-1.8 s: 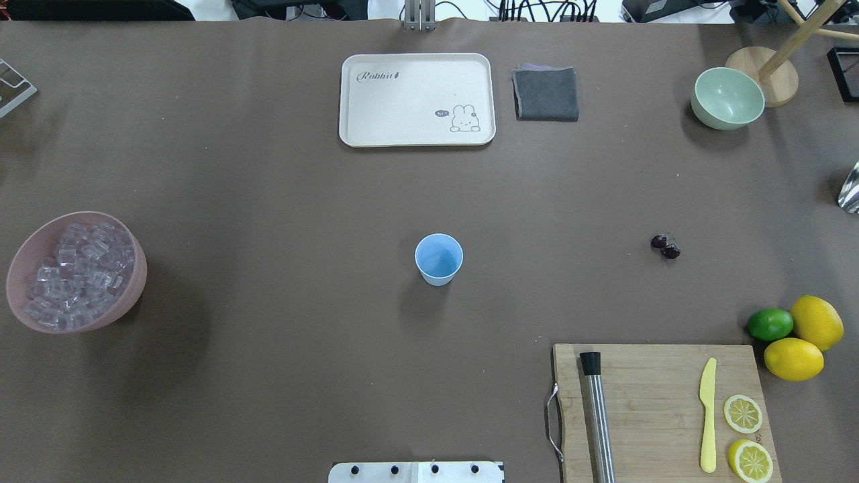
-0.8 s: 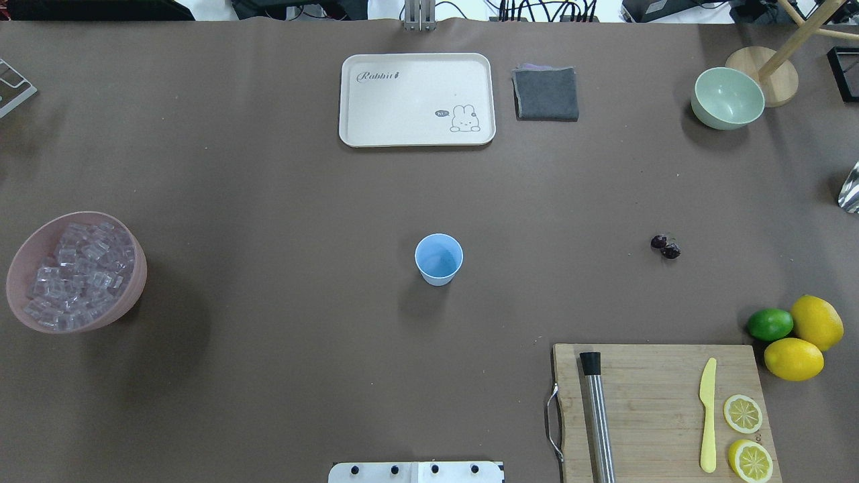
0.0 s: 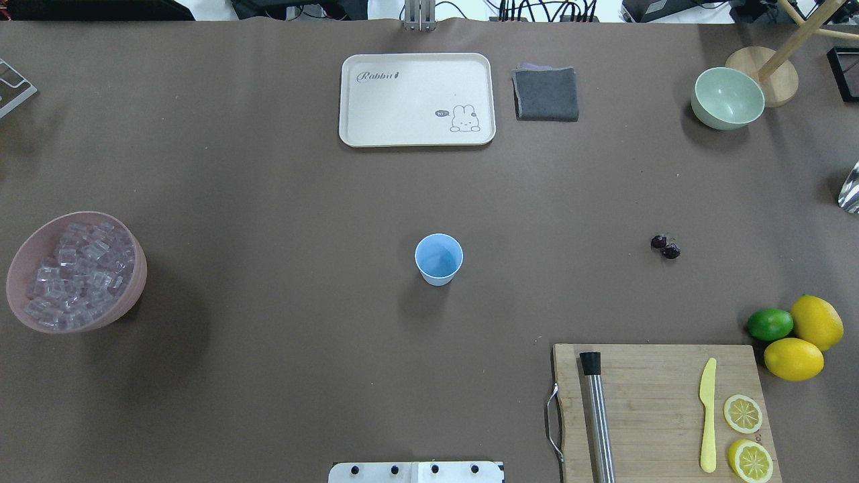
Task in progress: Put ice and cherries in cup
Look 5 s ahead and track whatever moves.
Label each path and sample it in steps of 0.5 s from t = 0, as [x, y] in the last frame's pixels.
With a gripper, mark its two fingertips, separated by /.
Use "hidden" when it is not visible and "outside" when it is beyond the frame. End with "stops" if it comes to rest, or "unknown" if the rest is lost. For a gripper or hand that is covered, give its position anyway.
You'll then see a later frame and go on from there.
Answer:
robot's left gripper: outside outside outside outside outside outside outside outside outside outside outside/[28, 195]

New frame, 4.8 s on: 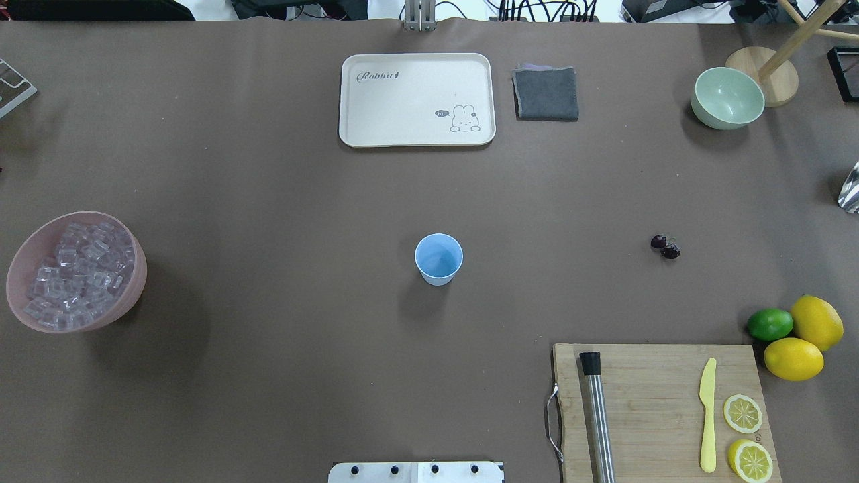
robot's left gripper: outside/[1, 178] [23, 197]/[68, 223] [48, 217]/[91, 244] [56, 228]/[99, 255] [69, 239]/[113, 262] [73, 241]/[117, 264] [77, 244]/[120, 267] [79, 246]/[122, 269] [82, 248]/[121, 269] [96, 256]/[112, 264] [101, 258]/[102, 258]

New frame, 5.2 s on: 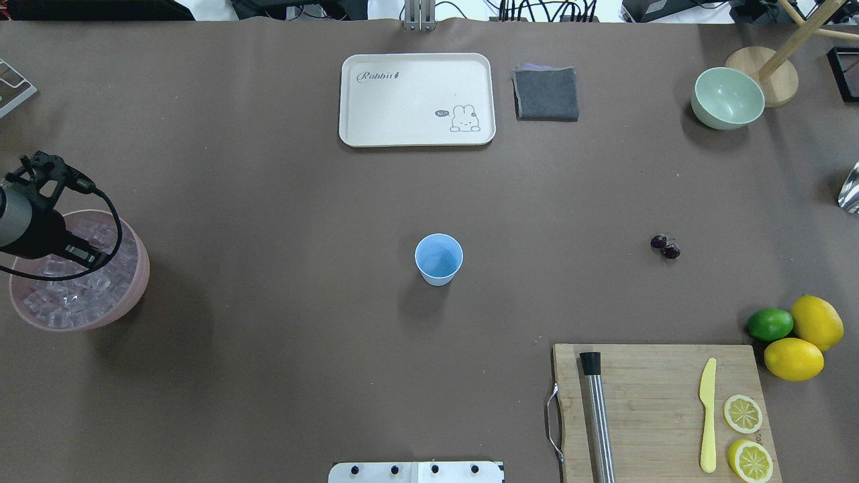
clear ice cube: [102, 278] [102, 278] [102, 278] [103, 279] [103, 279] [98, 276] [93, 273] [63, 262] [93, 224] [209, 200] [333, 223]
robot's left gripper: [98, 256]/[103, 259] [73, 245]/[114, 267] [71, 251]/[114, 274] [75, 259]/[117, 281] [85, 264]/[116, 281] [97, 270]/[109, 277] [95, 266]/[107, 273] [60, 249]/[73, 256] [70, 214]/[84, 221] [200, 170]/[213, 174] [353, 216]/[367, 219]

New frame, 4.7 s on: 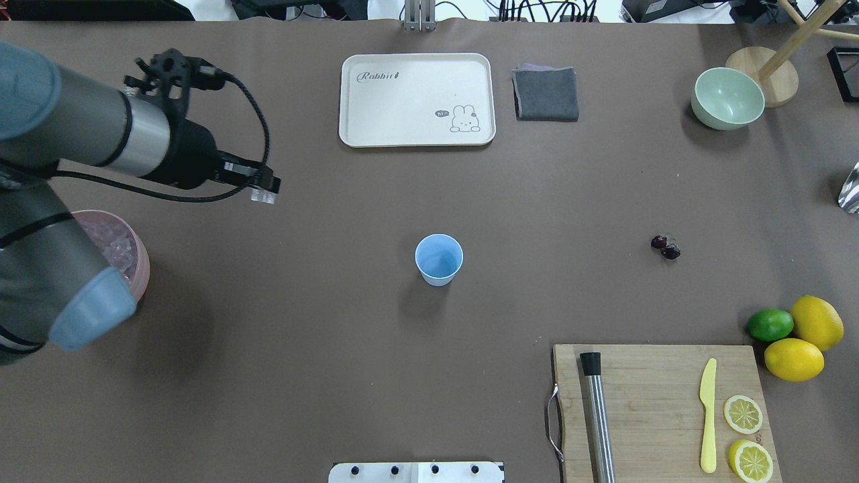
clear ice cube: [263, 195] [375, 241] [418, 253] [434, 257] stops
robot's left gripper: [263, 183]/[277, 186] [387, 232]/[402, 234] [425, 240]/[439, 243] [428, 247]/[442, 249] [418, 245]/[457, 252] [367, 217]/[423, 225] [237, 192]/[295, 207] [185, 213]/[239, 235] [138, 225]/[188, 251] [12, 209]/[70, 226] outside/[17, 213]

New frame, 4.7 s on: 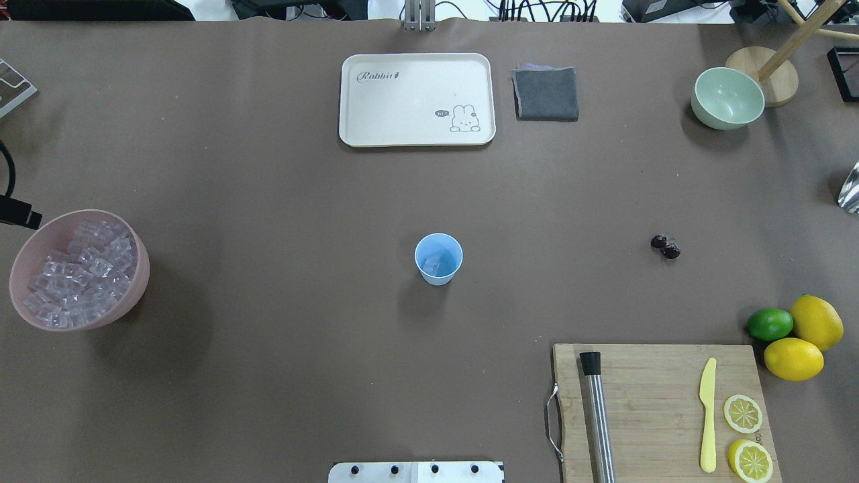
robot's left gripper: outside/[39, 222] outside/[15, 207] outside/[41, 215] [31, 247]/[83, 249] [46, 267]/[97, 267] [35, 267]/[88, 252] [56, 285]/[110, 266] [55, 300]/[109, 282] [59, 303]/[113, 285] [62, 308]/[117, 289] [60, 313]/[114, 293]

